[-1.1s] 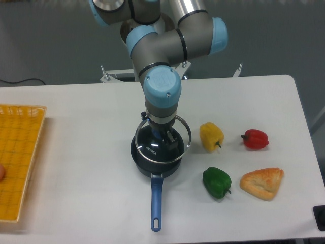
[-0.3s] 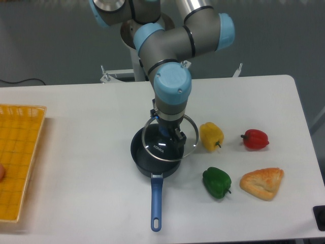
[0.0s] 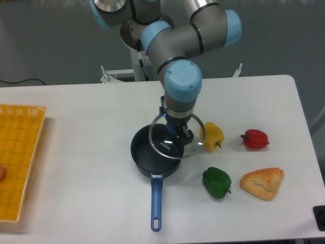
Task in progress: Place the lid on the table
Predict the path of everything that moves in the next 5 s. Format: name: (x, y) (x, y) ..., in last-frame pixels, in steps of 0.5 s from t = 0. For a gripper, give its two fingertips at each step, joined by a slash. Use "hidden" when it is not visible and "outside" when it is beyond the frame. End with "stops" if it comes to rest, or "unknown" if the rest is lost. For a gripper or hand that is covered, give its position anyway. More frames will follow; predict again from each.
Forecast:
glass lid with blue knob: (177, 135) (196, 124) (213, 115) (229, 108) (245, 100) (257, 98) (265, 98) (266, 101) (262, 102) (259, 103) (259, 103)
gripper: (179, 136)/(170, 119) (198, 125)/(190, 109) (215, 116)/(208, 99) (237, 103)/(231, 86) (250, 98)/(244, 82) (261, 99)/(255, 83) (269, 100)/(263, 84) (269, 103)/(263, 88) (267, 105)/(261, 90) stops

